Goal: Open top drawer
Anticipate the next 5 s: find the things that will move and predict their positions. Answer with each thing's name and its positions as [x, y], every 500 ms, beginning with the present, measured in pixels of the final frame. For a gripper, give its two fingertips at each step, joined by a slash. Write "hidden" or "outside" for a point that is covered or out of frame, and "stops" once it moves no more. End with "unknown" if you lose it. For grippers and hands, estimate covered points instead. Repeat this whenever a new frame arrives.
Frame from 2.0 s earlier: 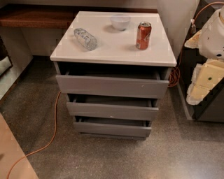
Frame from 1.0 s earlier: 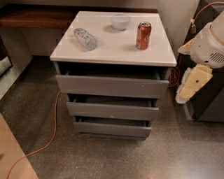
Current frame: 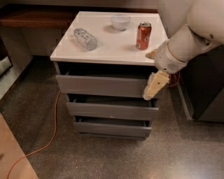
gray drawer: [112, 83] [112, 83] [112, 83] [112, 83] [112, 83] [112, 83] [112, 83] [112, 83] [112, 85] [112, 88] [111, 91]
robot gripper: [146, 56]/[146, 99] [140, 61]/[141, 102] [135, 66]/[136, 105] [129, 69]/[131, 106] [121, 71]/[124, 105] [114, 72]/[117, 104] [109, 73]/[111, 103] [106, 74]/[107, 103] [106, 79]/[106, 102] [106, 87]/[106, 101] [106, 95]/[106, 100]

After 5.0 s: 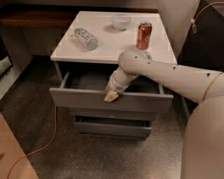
robot gripper: [106, 95]/[106, 100] [106, 95]/[106, 101] [107, 96]/[107, 101] [108, 97]/[108, 102] [109, 98]/[109, 102] [108, 82]/[110, 103] [107, 74]/[110, 98] [106, 81]/[108, 90] [105, 85]/[106, 87] [105, 89]/[106, 91] [105, 93]/[106, 95]

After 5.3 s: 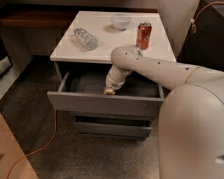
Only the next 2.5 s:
gray drawer: [111, 93] [111, 94] [110, 97] [110, 99] [110, 101] [109, 102]
robot gripper: [105, 95]/[105, 98] [106, 98]/[107, 101] [107, 102]/[108, 105] [107, 105]/[108, 108] [106, 108]/[107, 110] [104, 111]/[105, 114]

